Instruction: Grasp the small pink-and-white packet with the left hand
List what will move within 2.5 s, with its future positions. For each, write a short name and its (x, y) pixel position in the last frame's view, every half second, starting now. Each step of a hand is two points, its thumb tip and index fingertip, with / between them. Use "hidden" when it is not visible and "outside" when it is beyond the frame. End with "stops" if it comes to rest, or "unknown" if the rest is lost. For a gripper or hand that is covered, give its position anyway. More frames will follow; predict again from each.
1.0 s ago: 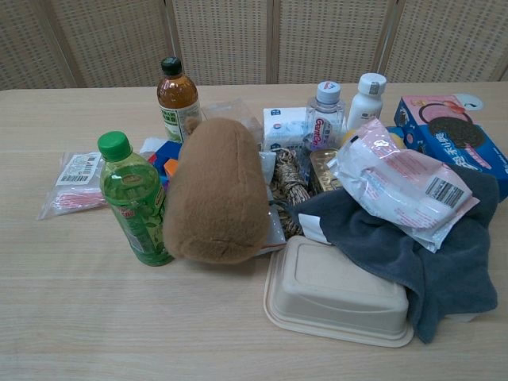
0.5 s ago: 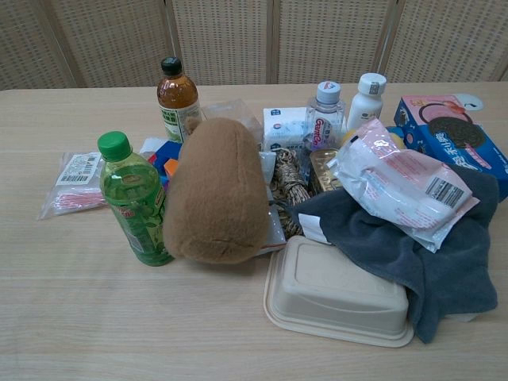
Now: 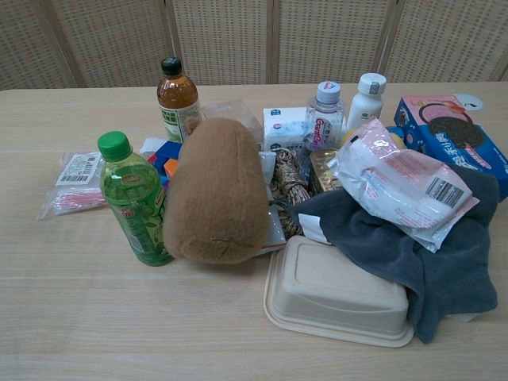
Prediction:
small pink-and-white plastic packet: (78, 183) (78, 183) (79, 183) (81, 183) (75, 163) (64, 136)
left robot hand: outside (22, 179)/(49, 124) (67, 198)/(91, 143) (86, 198)/(98, 156) (78, 168)/(78, 143) (63, 141)/(63, 113)

